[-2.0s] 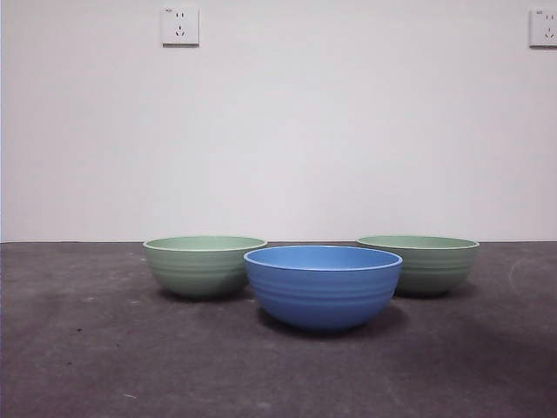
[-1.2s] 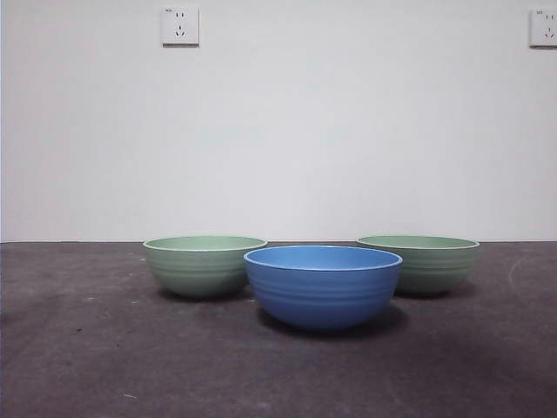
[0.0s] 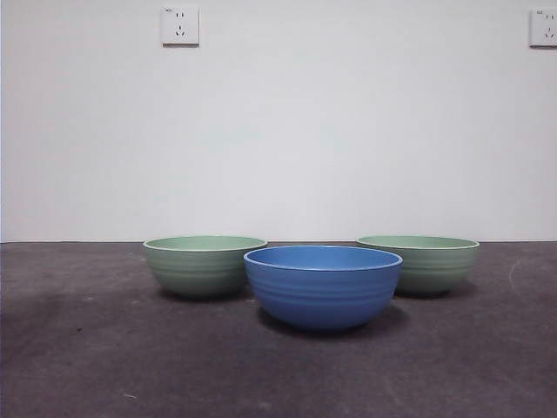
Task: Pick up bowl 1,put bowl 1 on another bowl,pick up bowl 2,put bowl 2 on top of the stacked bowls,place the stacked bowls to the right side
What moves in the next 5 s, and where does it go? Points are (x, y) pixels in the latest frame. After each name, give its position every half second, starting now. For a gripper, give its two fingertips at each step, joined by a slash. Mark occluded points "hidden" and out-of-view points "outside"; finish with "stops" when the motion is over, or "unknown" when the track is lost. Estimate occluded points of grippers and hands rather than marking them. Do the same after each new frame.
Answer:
green bowl: (418, 266) (418, 266) (418, 266) (418, 266) (418, 266) (418, 265) (423, 255) (395, 156) (344, 225) (323, 254) (322, 258)
right gripper: outside outside outside (483, 53)/(555, 84) (441, 178)/(522, 206) (447, 251)/(505, 268) (465, 256)/(477, 258) (439, 155)/(451, 162) (392, 223)/(404, 224) (367, 247)/(384, 248) (349, 192)/(383, 201)

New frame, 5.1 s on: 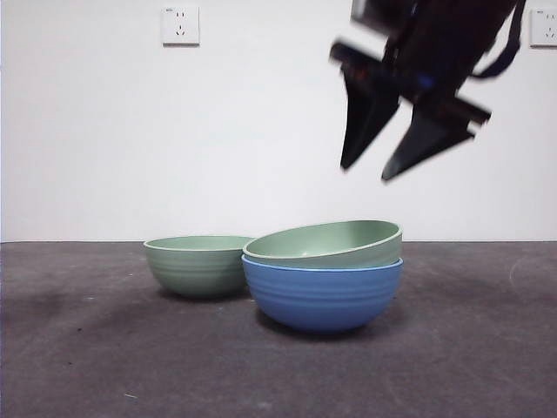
green bowl: (205, 266) (205, 266) (205, 266) (202, 248) (226, 190) (306, 208) (317, 236) (320, 241) (321, 245) (321, 245) (322, 232)
blue bowl: (322, 290) (322, 290) (322, 290) (322, 290) (322, 290) (322, 290) (321, 291) (323, 292) (324, 292) (324, 292) (322, 278)
left gripper: outside (95, 176)/(158, 138) (123, 249)/(178, 235) (147, 245)/(159, 240) (168, 189)/(181, 188) (241, 203)/(256, 203) (250, 231)/(263, 233) (243, 175)/(272, 168) outside outside outside
right gripper: (344, 169)/(384, 180) (418, 0)/(464, 7) outside outside outside outside outside outside (389, 99)/(470, 133) (361, 228)/(430, 258) (363, 241)/(413, 264)

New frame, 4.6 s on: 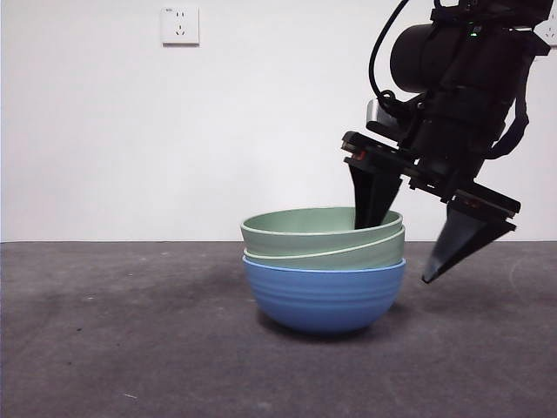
green bowl: (324, 259) (323, 246) (325, 219) (412, 233) (455, 242) (448, 246) (441, 248) stops
green bowl: (321, 245) (322, 228) (327, 201) (414, 217) (456, 227) (448, 232) (440, 235) stops
blue bowl: (324, 292) (321, 274) (323, 242) (410, 256) (452, 261) (446, 264) (441, 267) stops
right gripper: (360, 249)/(425, 281) (364, 239)/(410, 259) (368, 216)/(398, 228) (451, 235)/(477, 246) (486, 251)/(511, 267) (471, 235)/(514, 257) (492, 137)/(537, 163) (521, 52)/(555, 80) outside outside outside

